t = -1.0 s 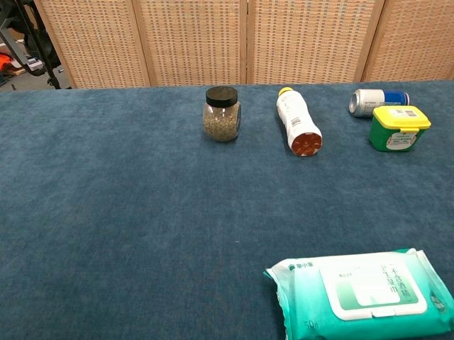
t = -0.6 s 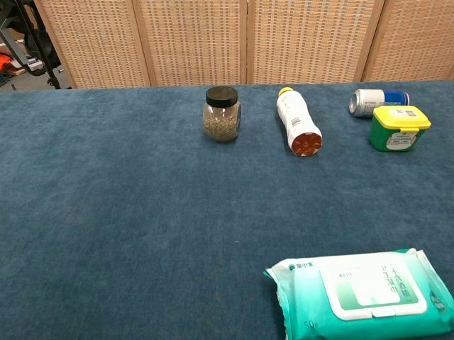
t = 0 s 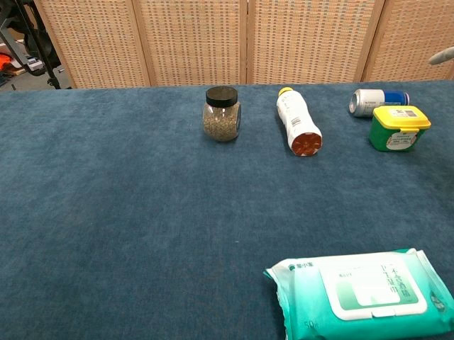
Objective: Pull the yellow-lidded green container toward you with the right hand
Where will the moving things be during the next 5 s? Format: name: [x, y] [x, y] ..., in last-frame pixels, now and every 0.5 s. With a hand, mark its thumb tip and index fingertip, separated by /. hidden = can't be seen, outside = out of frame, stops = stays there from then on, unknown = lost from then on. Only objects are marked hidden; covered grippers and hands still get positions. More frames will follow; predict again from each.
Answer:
green container with yellow lid: [399, 128] [399, 128] [399, 128] [392, 120] [413, 136] [451, 170] [444, 183] [444, 183] [444, 183] [445, 179] [452, 192]
right robot hand: [453, 113]/[430, 62] [419, 131]/[389, 82] [395, 141]/[373, 97] [381, 132]/[373, 101] [402, 160]/[387, 119] [447, 196]/[426, 151] [453, 185]/[421, 120] [453, 188]/[436, 124] [453, 201]/[414, 150] [453, 202]/[415, 152] [453, 215]/[431, 166]

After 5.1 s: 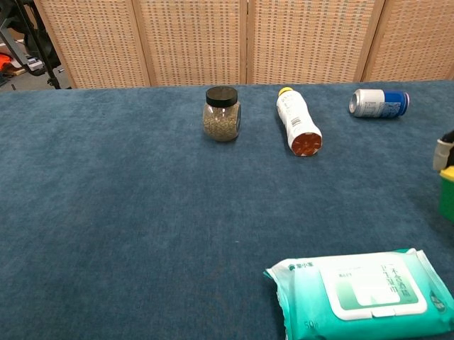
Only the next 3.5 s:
green container with yellow lid: [453, 196] [453, 221] [447, 196] [447, 196] [447, 196] [440, 186] [453, 175] [453, 215]
right robot hand: [453, 220]/[437, 170] [453, 245]/[442, 198] [453, 181]/[415, 115] [453, 190]/[416, 126] [453, 215]/[406, 155] [445, 206]/[414, 162] [453, 198]/[432, 155] [453, 240]/[441, 198]

